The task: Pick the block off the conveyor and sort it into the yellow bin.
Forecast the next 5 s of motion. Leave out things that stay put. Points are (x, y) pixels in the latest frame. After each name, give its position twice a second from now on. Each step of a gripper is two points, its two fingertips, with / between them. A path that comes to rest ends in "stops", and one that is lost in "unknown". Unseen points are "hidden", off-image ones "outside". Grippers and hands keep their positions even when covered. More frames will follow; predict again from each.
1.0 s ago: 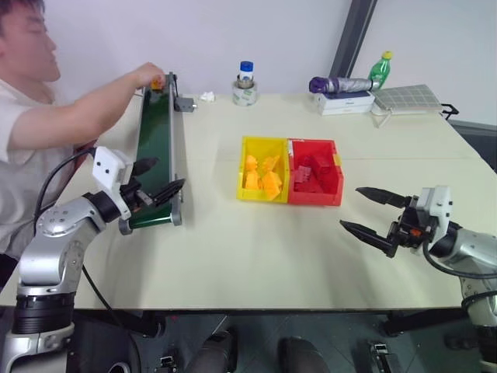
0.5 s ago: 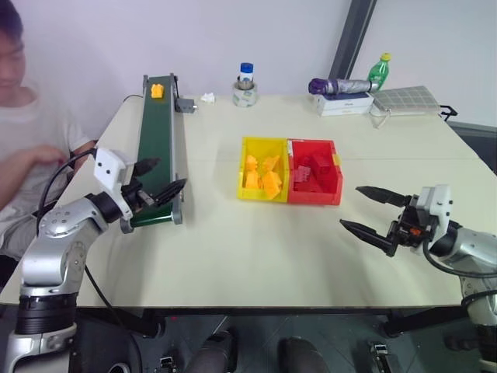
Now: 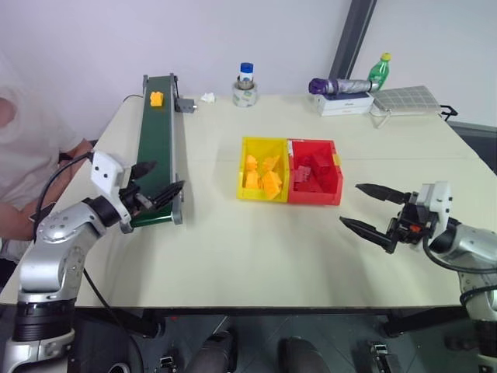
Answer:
yellow block: (156, 99) (155, 108) (155, 118) (155, 128) (155, 140) (153, 154) (152, 167) (170, 170) (245, 158) (264, 171) (267, 179)
left gripper: (157, 162)/(185, 181) (120, 171)/(157, 179) (118, 180)/(156, 181) (116, 179)/(156, 176) (121, 182)/(159, 180) (127, 156)/(160, 152) (140, 166)/(161, 163) (159, 166)/(177, 163) (234, 143)/(260, 141) (223, 144)/(250, 153) (196, 148)/(223, 166)

